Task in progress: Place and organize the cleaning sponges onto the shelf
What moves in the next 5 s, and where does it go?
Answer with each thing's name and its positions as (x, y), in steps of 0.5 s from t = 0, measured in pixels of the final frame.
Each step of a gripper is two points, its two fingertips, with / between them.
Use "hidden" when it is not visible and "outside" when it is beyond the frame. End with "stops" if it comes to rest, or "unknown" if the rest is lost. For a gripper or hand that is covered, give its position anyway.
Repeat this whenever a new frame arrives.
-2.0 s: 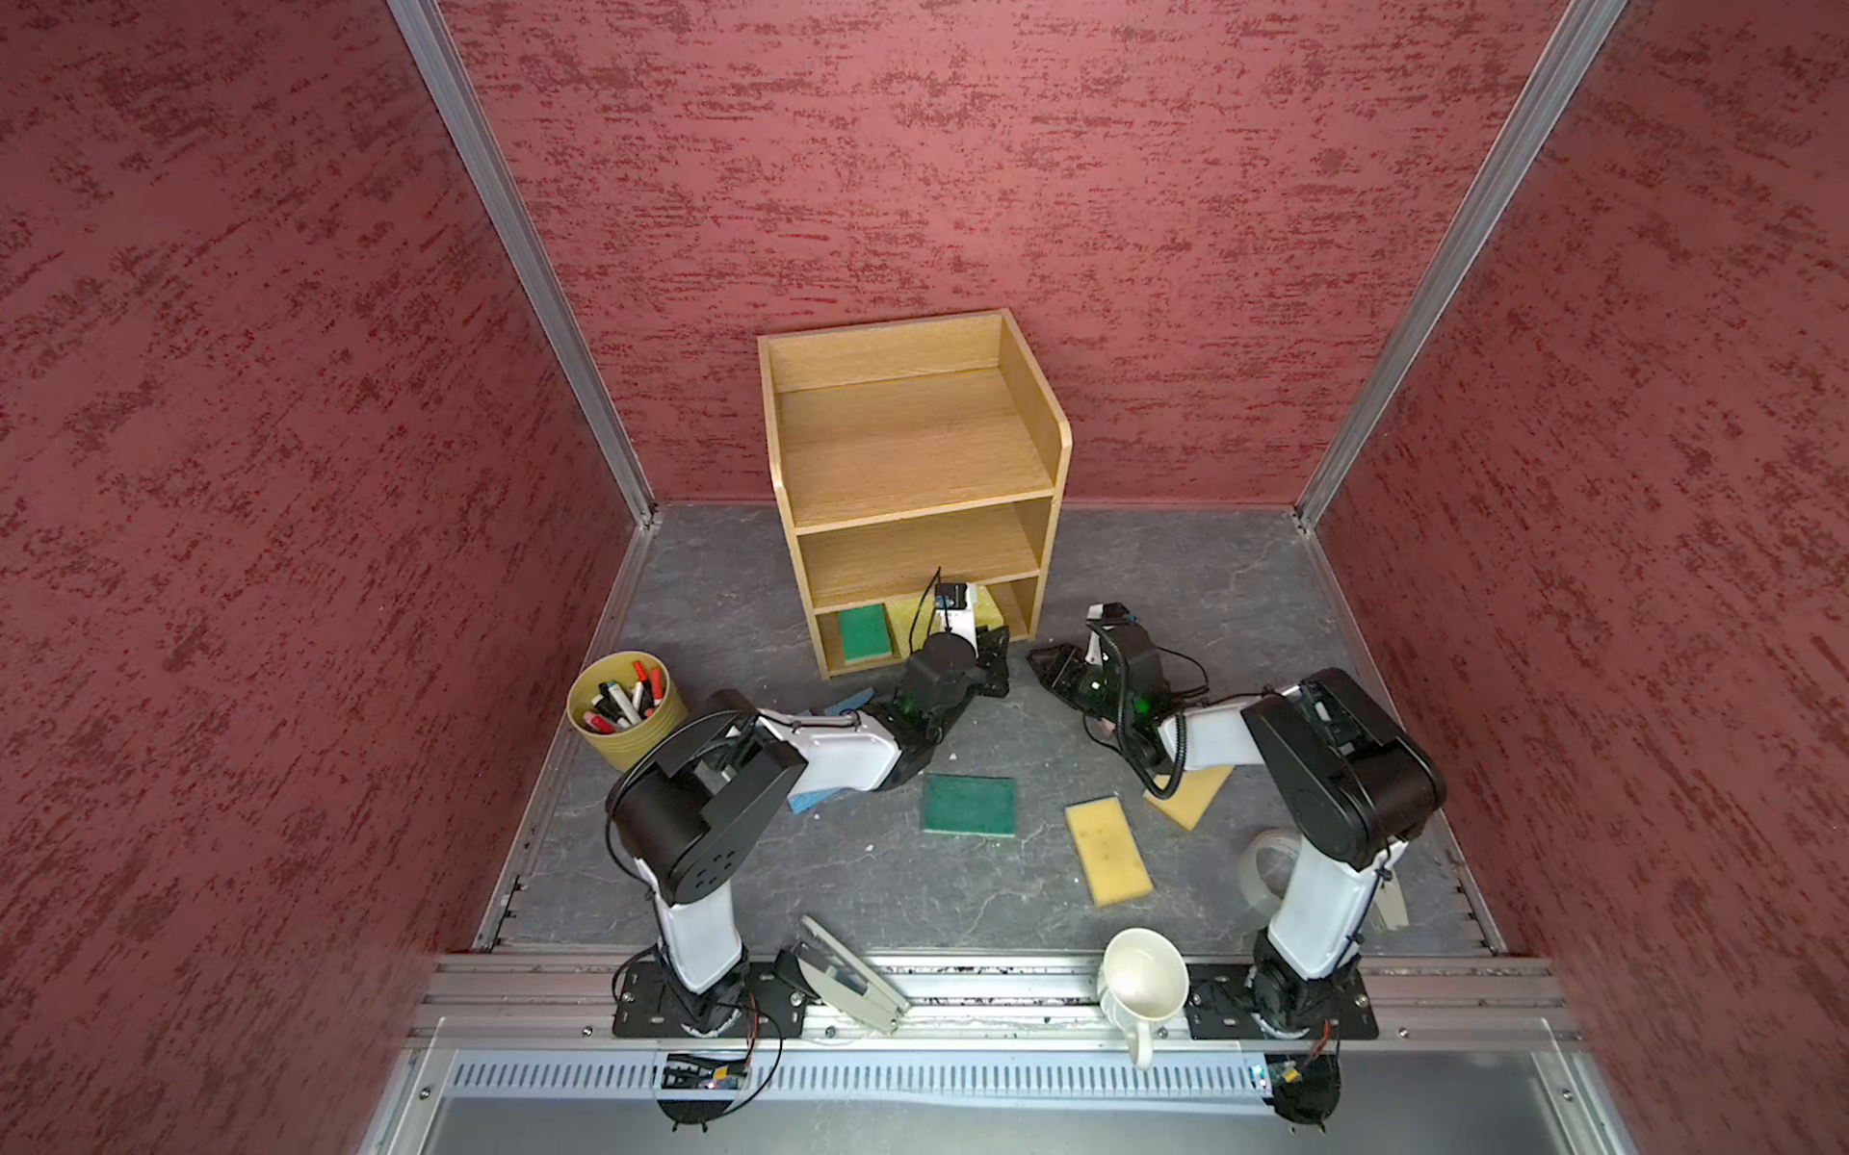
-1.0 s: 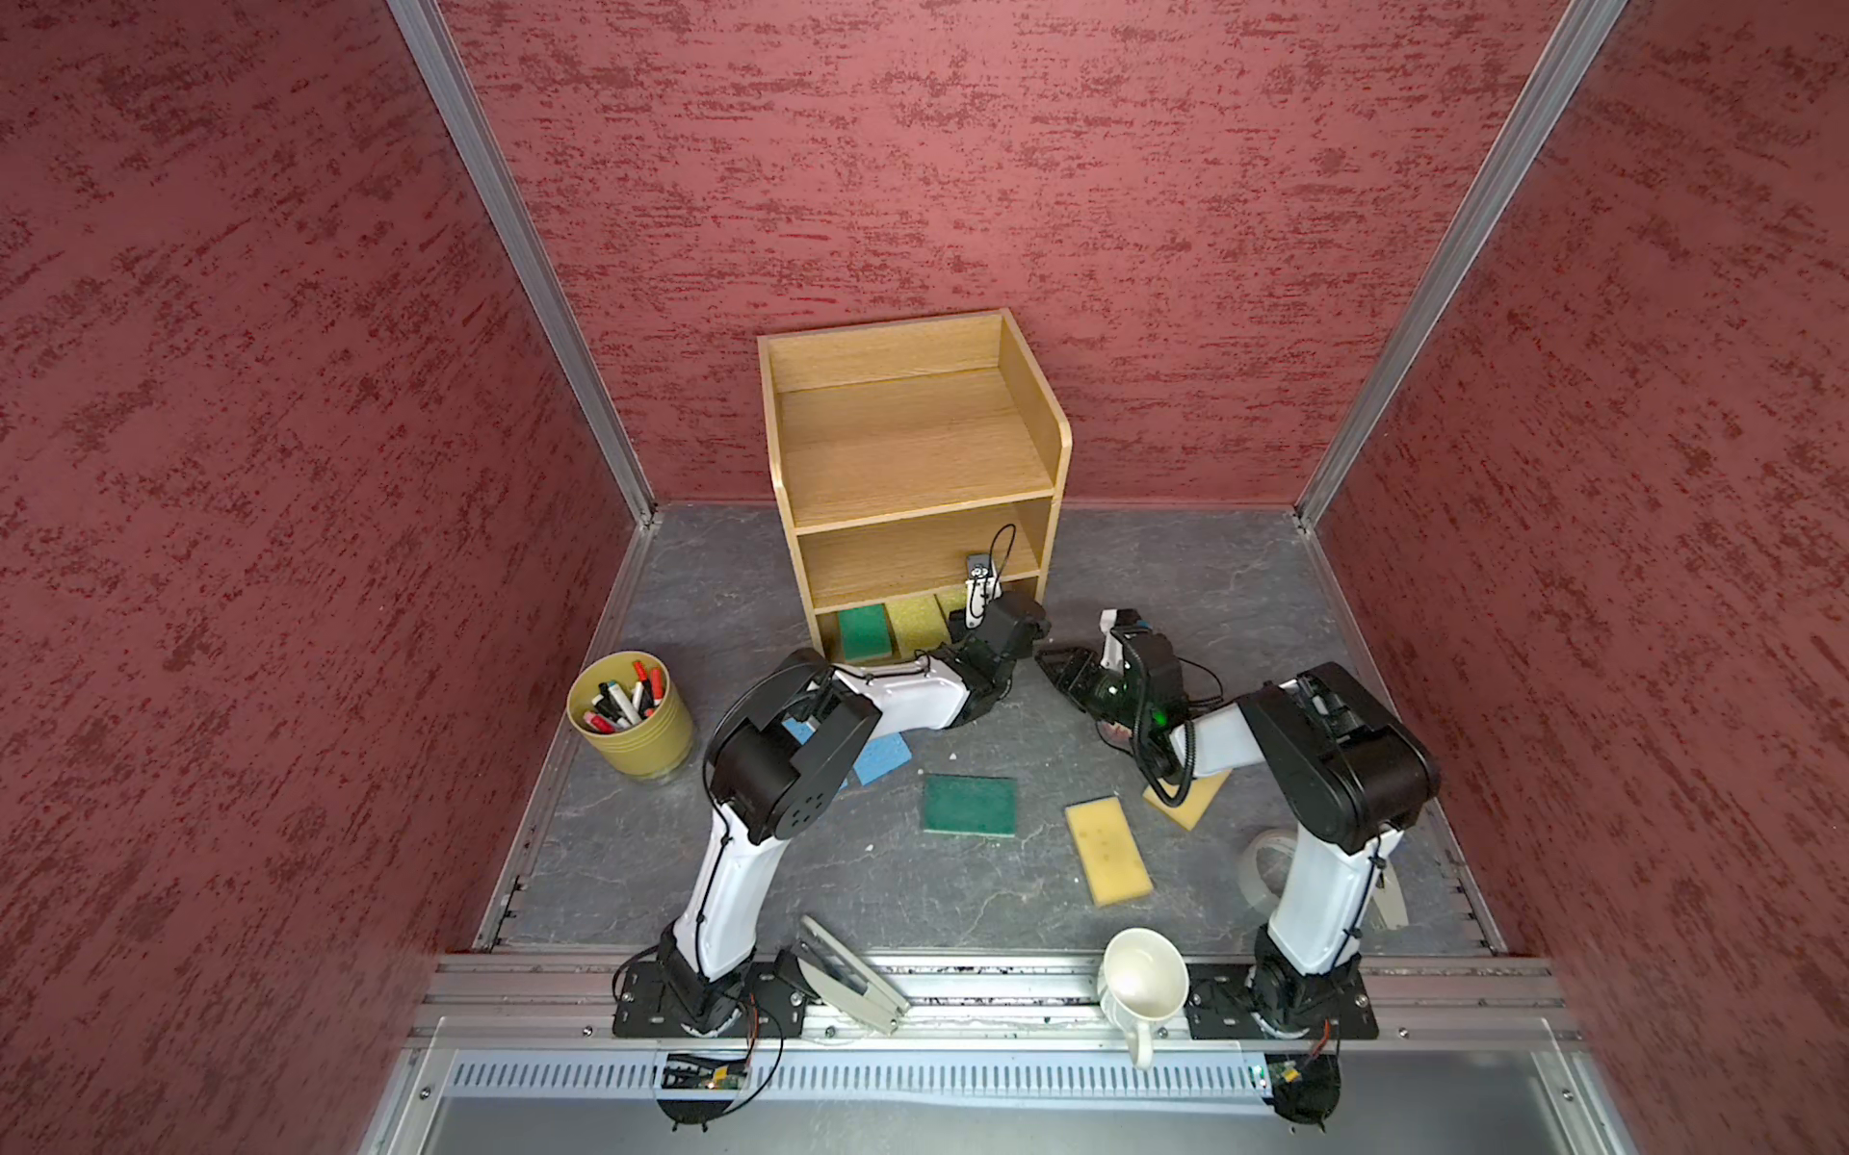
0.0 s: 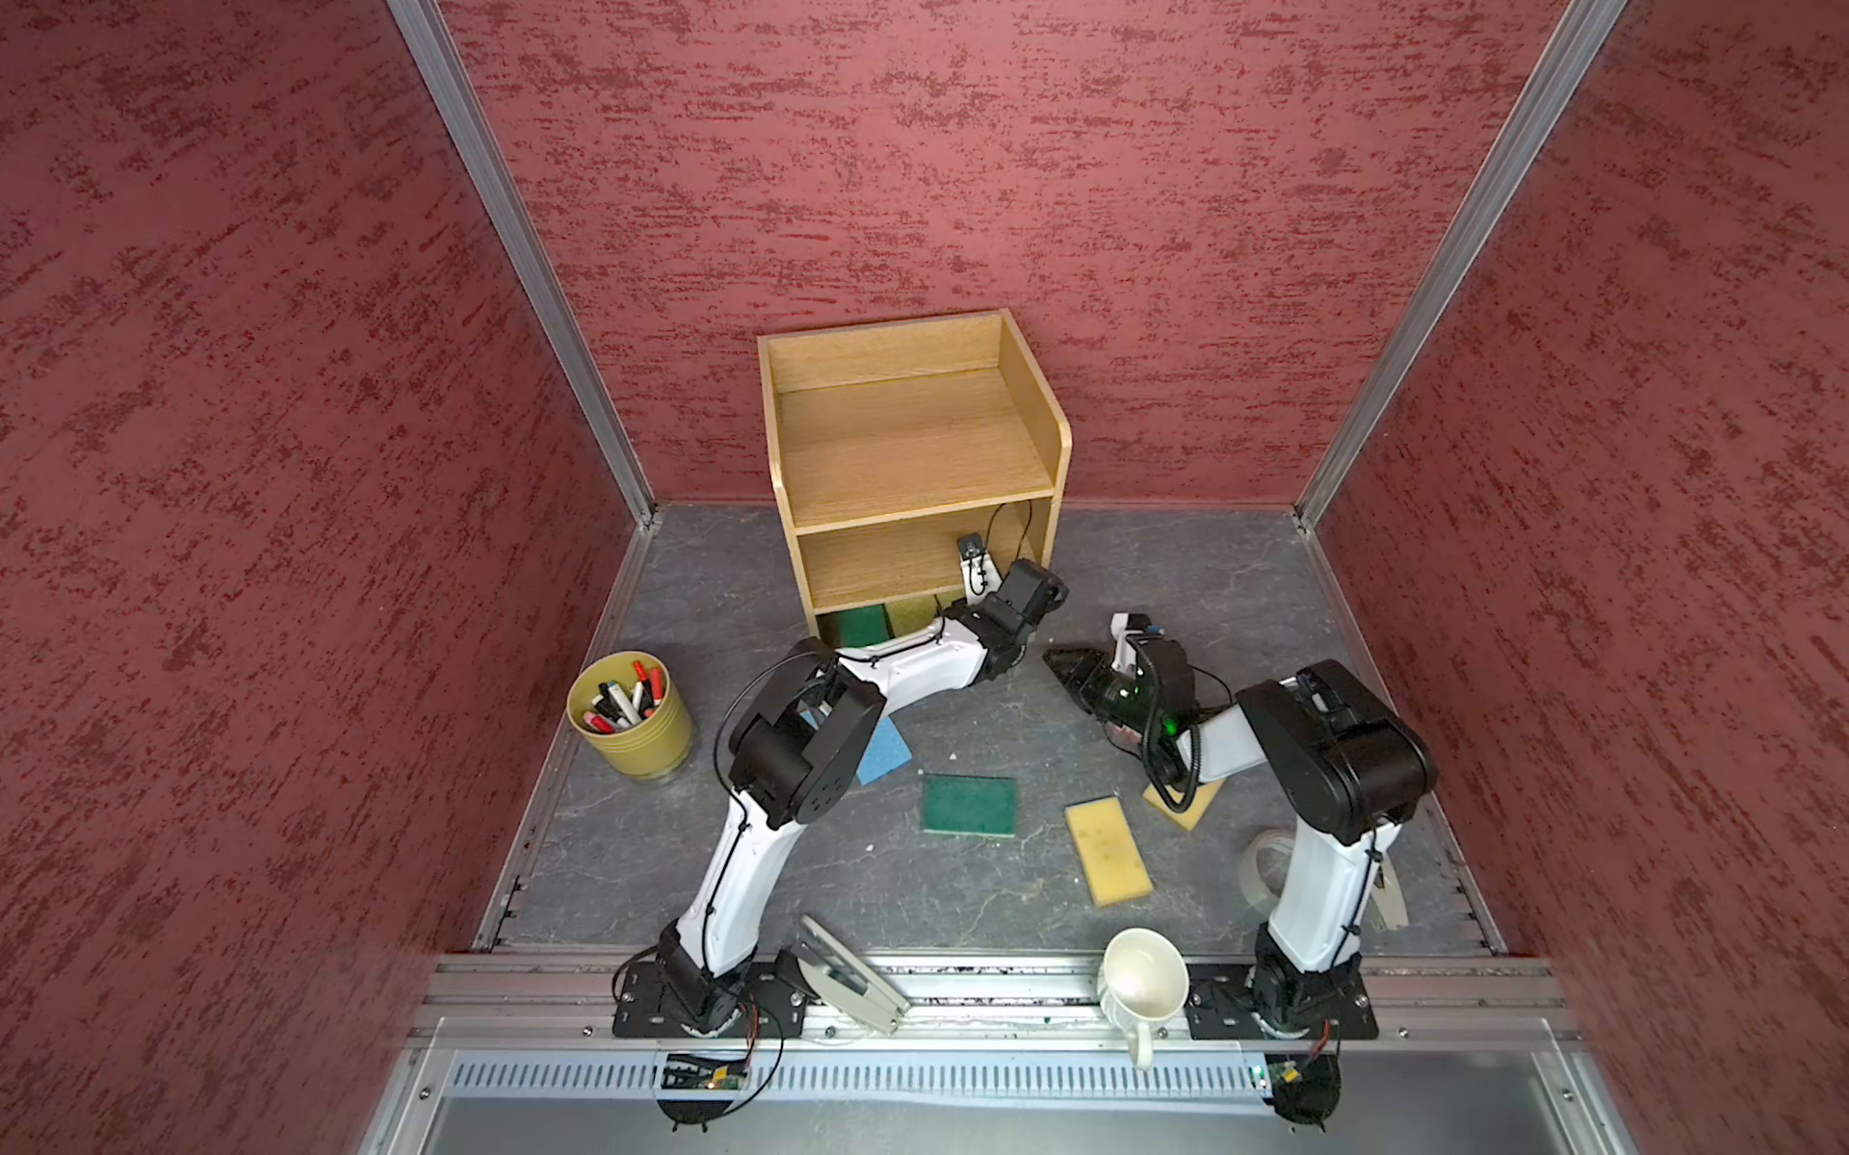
robot's left gripper: (971, 606)/(1005, 595) (965, 617)/(998, 606) (983, 700)/(1010, 698) (892, 729)/(928, 719) (791, 747)/(824, 727) (772, 765)/(805, 742) (771, 770)/(803, 747) (766, 776)/(799, 752) stops
robot's right gripper: (1047, 653)/(1054, 663) (1049, 652)/(1056, 662) (1020, 659)/(1029, 662) (981, 661)/(1001, 652) (968, 634)/(978, 629) (957, 632)/(969, 629) (966, 619)/(976, 620) (970, 621)/(978, 627) (973, 616)/(981, 623) (967, 600)/(977, 608) (966, 598)/(981, 609)

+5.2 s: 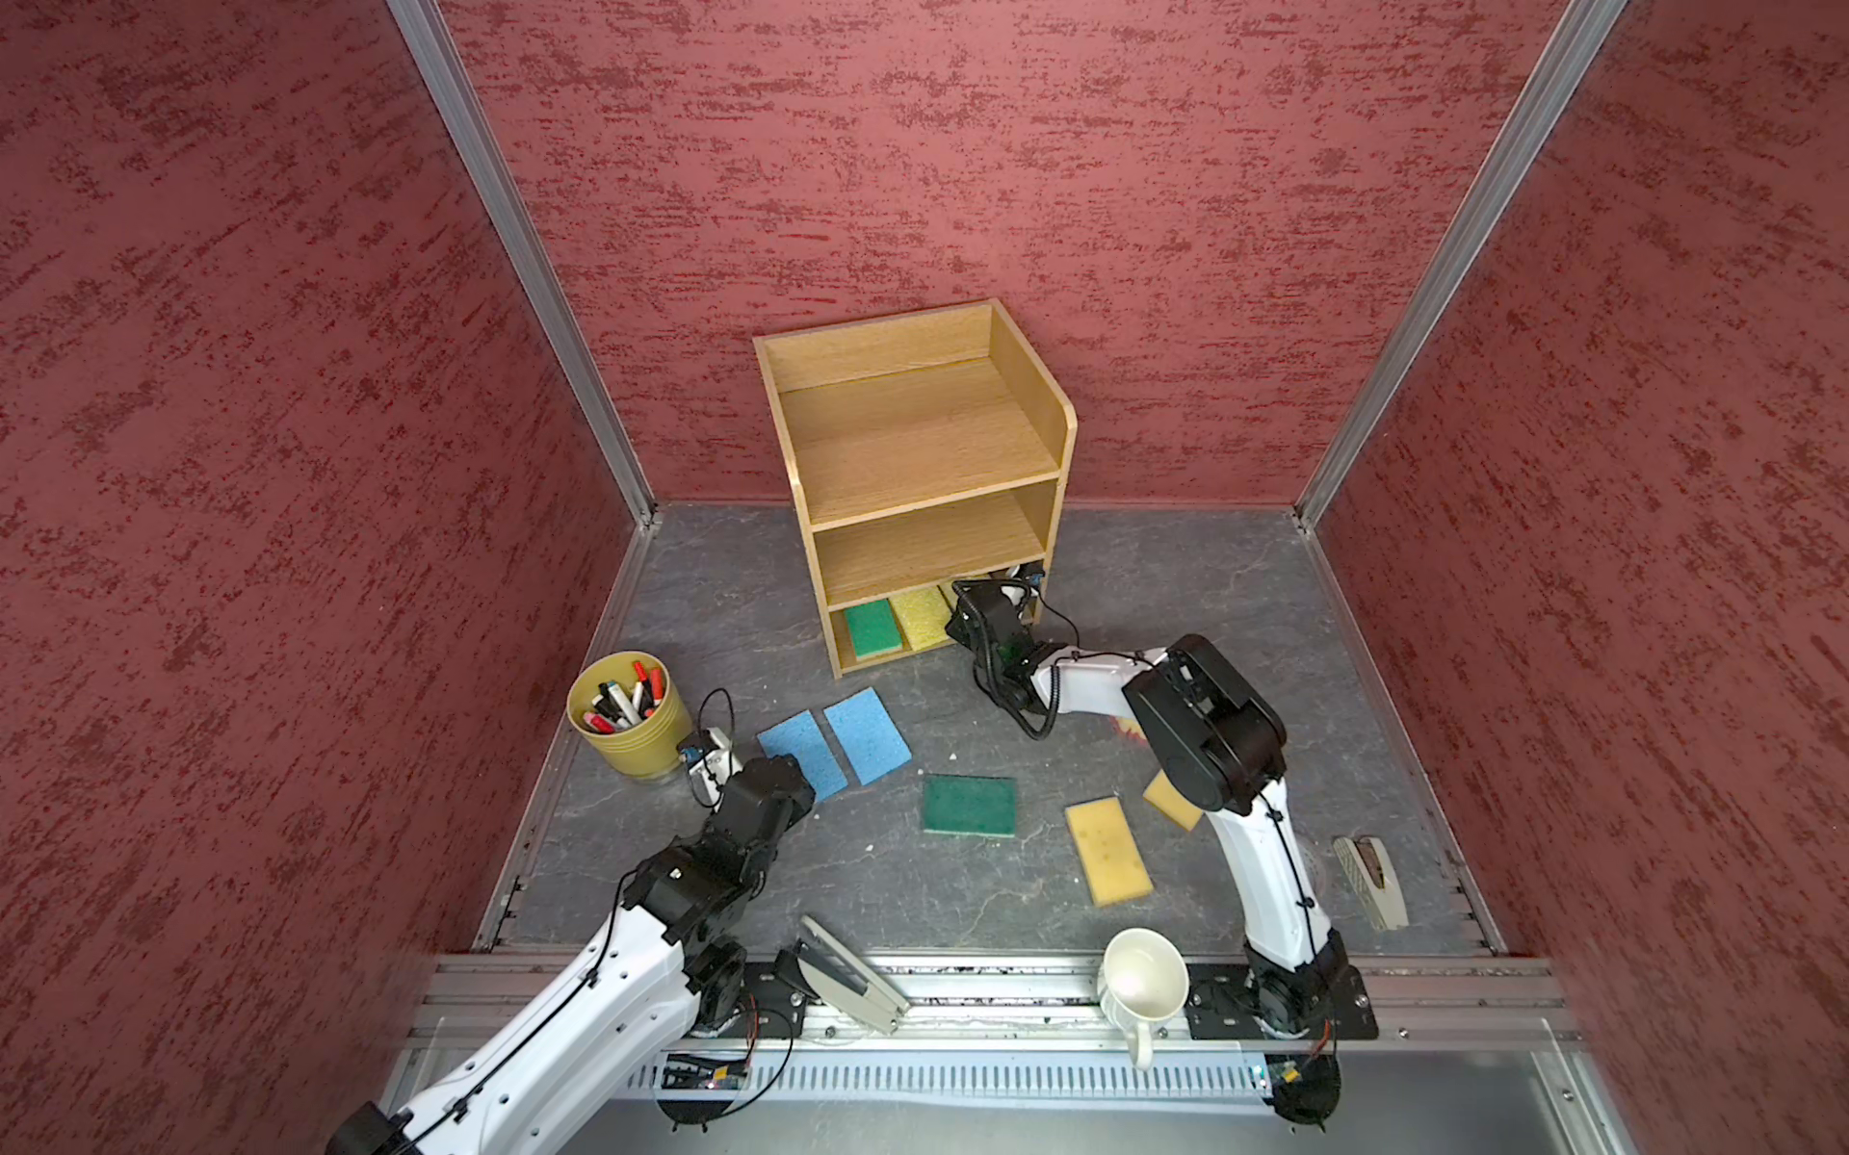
robot's left gripper: (761, 787)/(794, 760) (761, 788)/(793, 761) (760, 787)/(792, 760) (761, 787)/(792, 760) (765, 786)/(797, 759) (779, 785)/(816, 759) (798, 752)/(835, 728) stops
robot's right gripper: (966, 600)/(982, 610) (965, 600)/(985, 614) (972, 607)/(976, 609) (980, 614)/(980, 614) (993, 622)/(994, 622) (991, 631)/(1004, 641) (1016, 628)/(1016, 628) (995, 651)/(995, 651) (992, 635)/(992, 635) (987, 632)/(987, 632) (1002, 640)/(1002, 640)

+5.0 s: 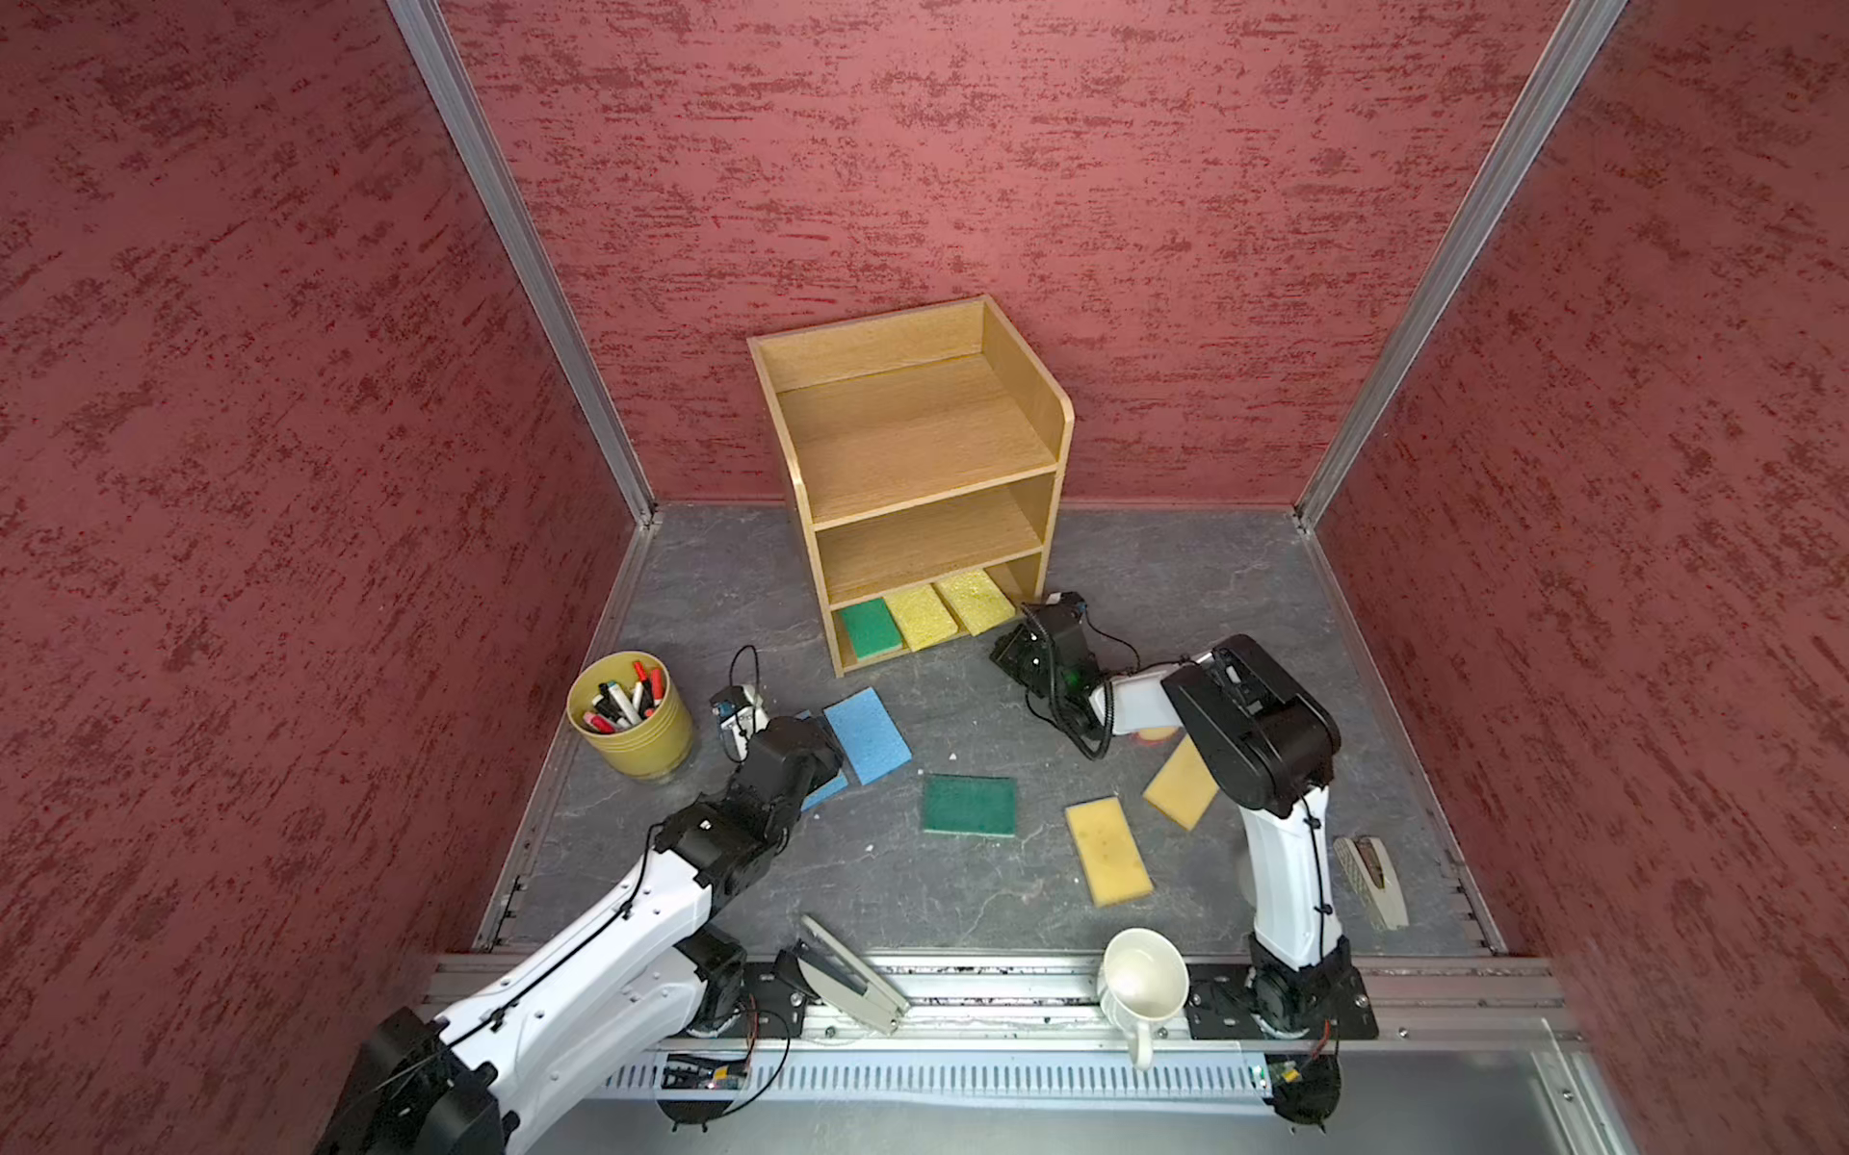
robot's left gripper: (786, 748)/(824, 722) (784, 750)/(821, 725) (784, 752)/(822, 726) (785, 753)/(823, 728) (785, 752)/(822, 726) (784, 751)/(821, 725) (783, 752)/(820, 726) (781, 753)/(818, 727) (763, 761)/(804, 732) (747, 722)/(791, 691) (771, 670)/(818, 643)
robot's right gripper: (1002, 640)/(1002, 640) (991, 628)/(991, 628) (987, 625)/(987, 625) (986, 626)/(986, 626) (943, 649)/(943, 649) (924, 645)/(924, 645) (919, 643)/(919, 643) (931, 663)/(931, 663) (1032, 644)/(1037, 646) (1077, 589)/(1106, 594) (1037, 533)/(1069, 528)

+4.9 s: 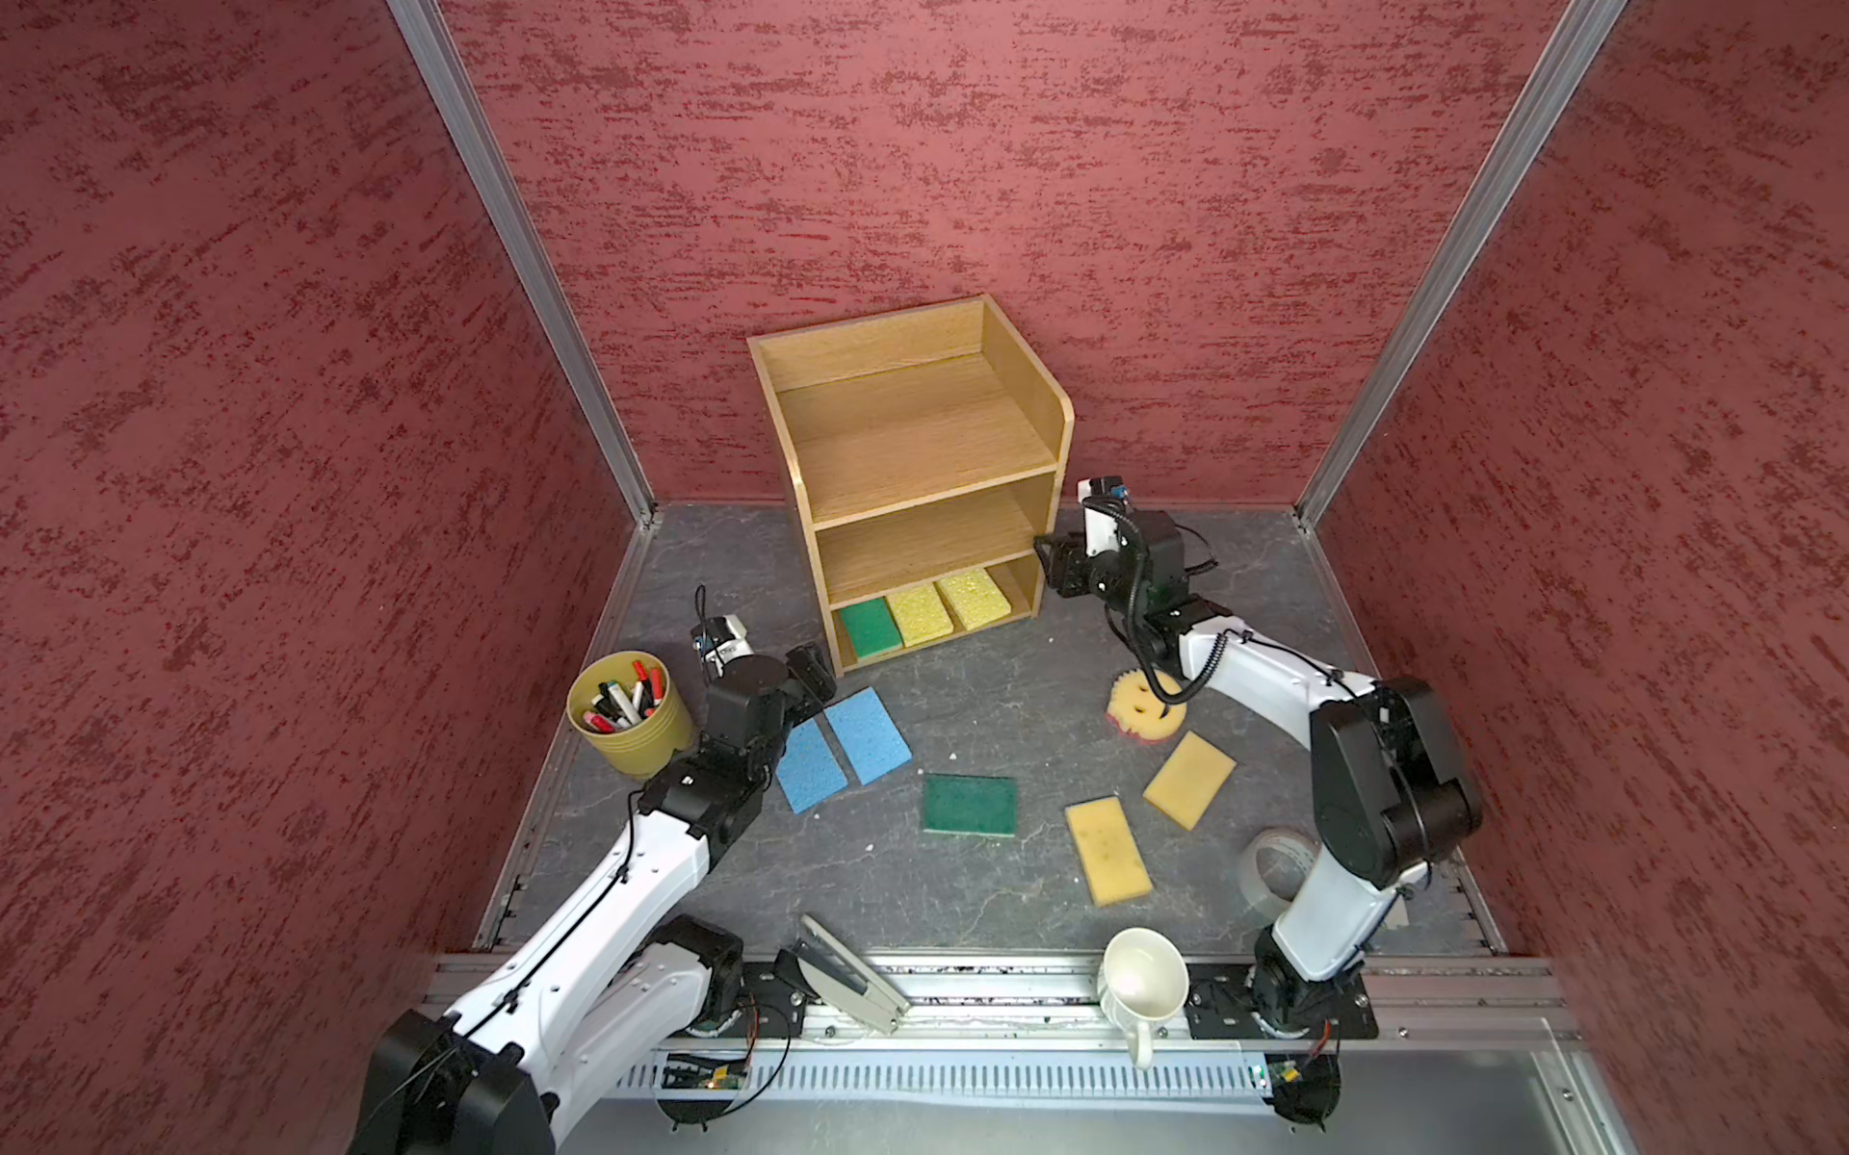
wooden shelf: (913, 479) (919, 479) (932, 488) (946, 506) stops
green sponge: (870, 624) (875, 626) (880, 635) (883, 653) stops
yellow sponge: (919, 609) (925, 611) (931, 623) (935, 645) stops
yellow sponge: (974, 595) (978, 595) (986, 609) (994, 637) stops
robot's right gripper: (1037, 541)/(1068, 536) (1039, 509)/(1051, 507) (1055, 524)/(1062, 522) (1069, 570)/(1078, 570) (1074, 576)/(1100, 581) (1067, 680)/(1067, 680) (1018, 702)/(1018, 702) (982, 683)/(1021, 681) (976, 665)/(1023, 674) (979, 663)/(1036, 667) (1007, 666)/(1008, 666)

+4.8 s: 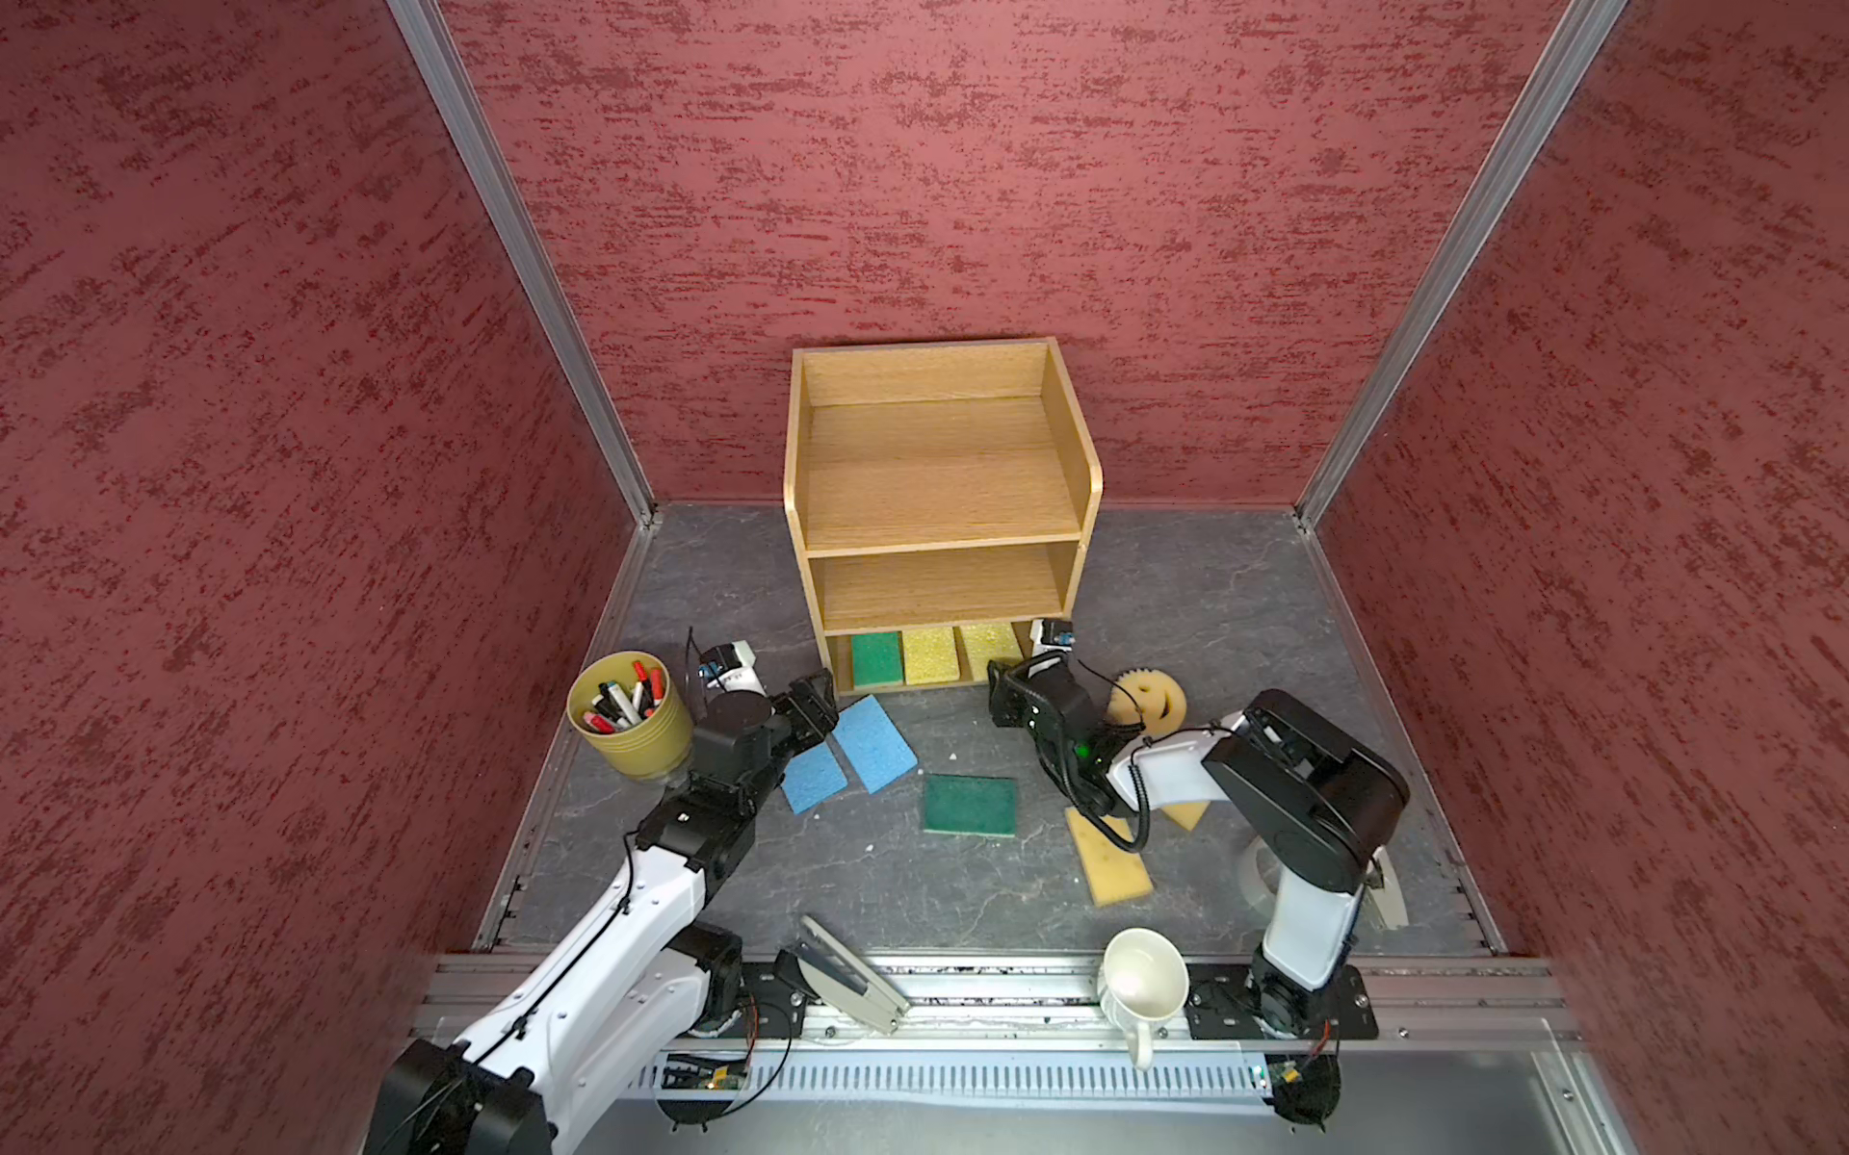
robot's right gripper: (992, 664)/(1020, 666) (1014, 670)/(1014, 670) (1036, 659)/(1036, 659) (1026, 661)/(1026, 661) (1031, 663)/(1031, 663) (1033, 657)/(1033, 657) (1029, 659)/(1029, 659) (1023, 663)/(1023, 663) (1032, 656)/(1032, 656) (1005, 669)/(1005, 669) (1007, 678)/(1007, 678)

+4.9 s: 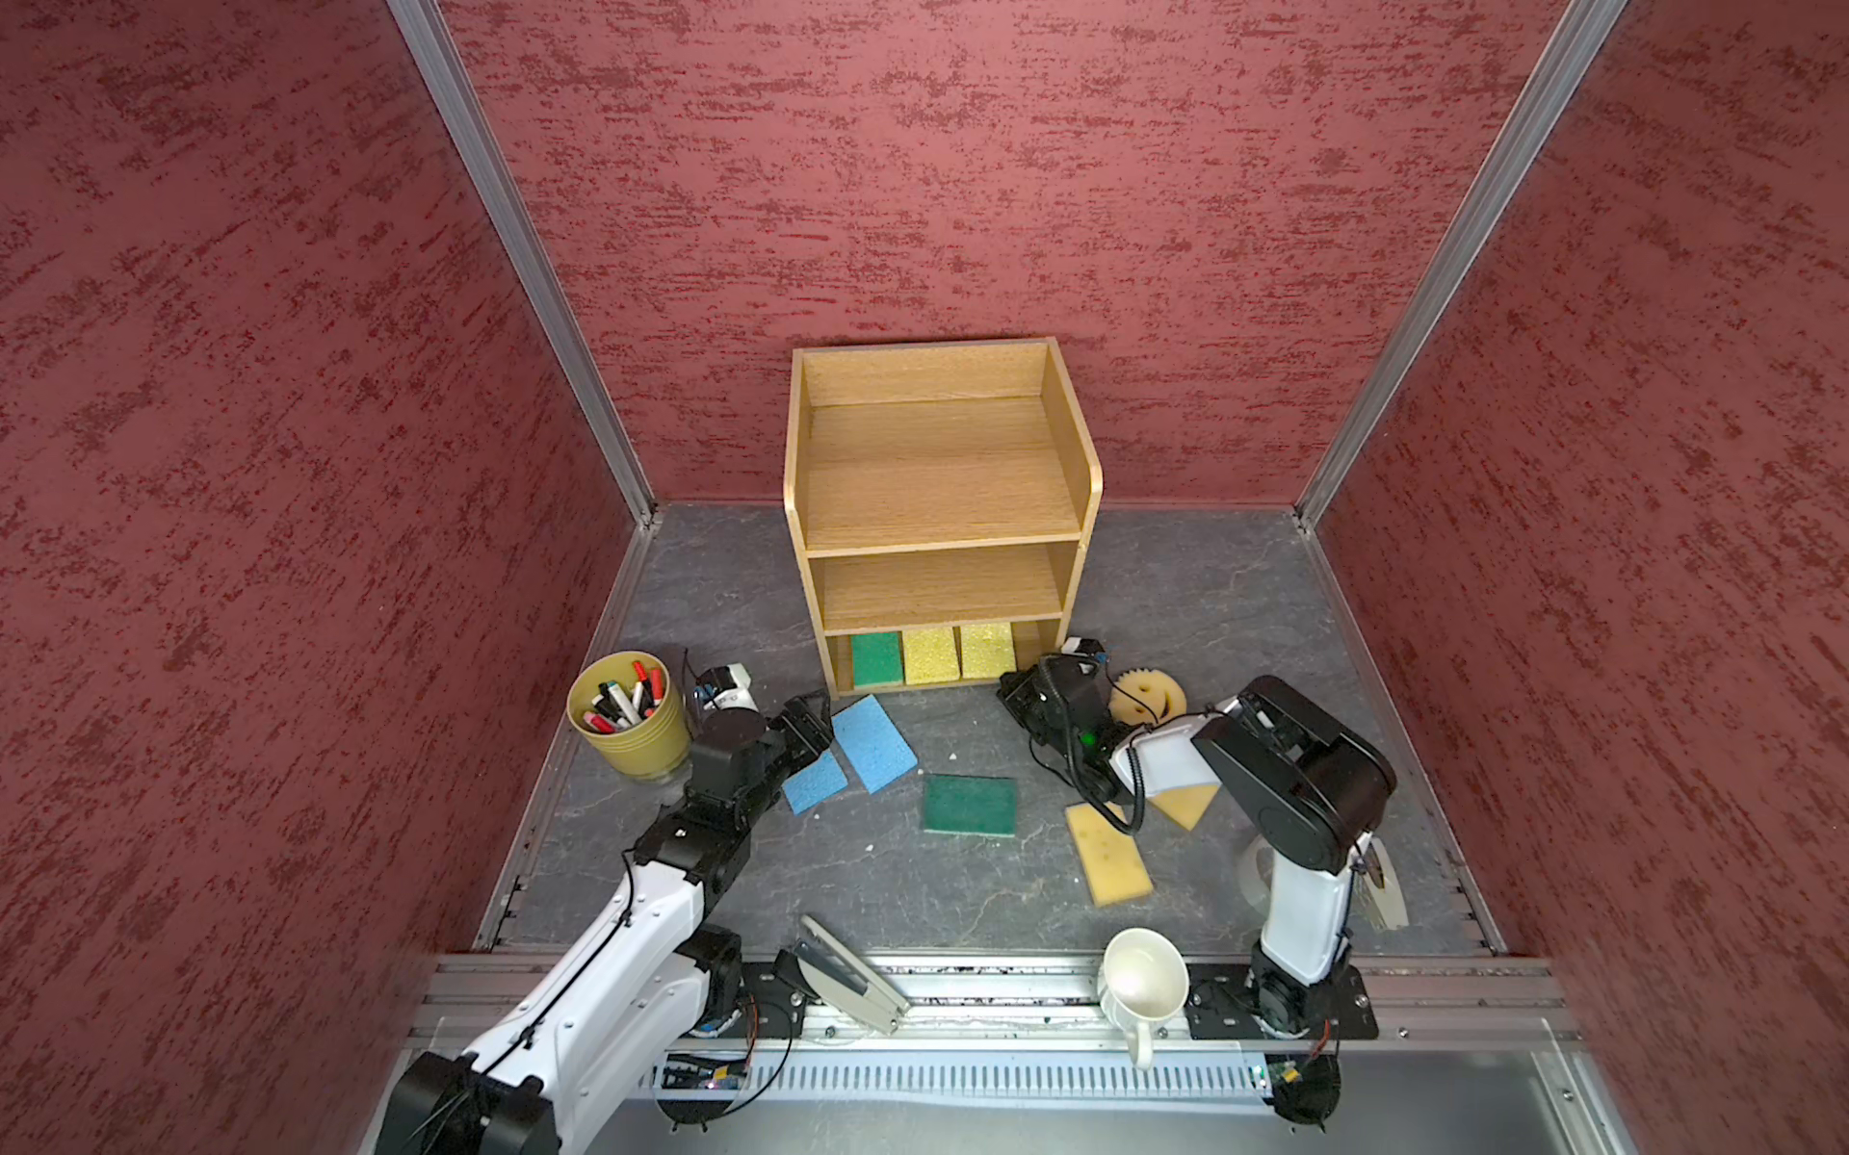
dark green sponge: (968, 806) (968, 806) (968, 806) (968, 806) (968, 806) (959, 808) (939, 742) (919, 725) (904, 687) stops
robot's left gripper: (789, 719)/(825, 695) (789, 722)/(826, 698) (784, 733)/(821, 708) (813, 790)/(854, 770) (829, 827)/(876, 809) (848, 806)/(892, 786) (885, 757)/(932, 745) (899, 708)/(914, 703) (888, 668)/(894, 665) (901, 671)/(905, 668) (895, 682)/(913, 666)
robot's right gripper: (1006, 676)/(1006, 676) (1013, 675)/(1013, 675) (997, 701)/(1009, 706) (996, 794)/(1044, 769) (987, 798)/(1027, 783) (995, 790)/(995, 790) (977, 726)/(978, 726) (958, 716)/(958, 716) (955, 719)/(973, 717) (948, 709)/(953, 704) (950, 700)/(950, 700)

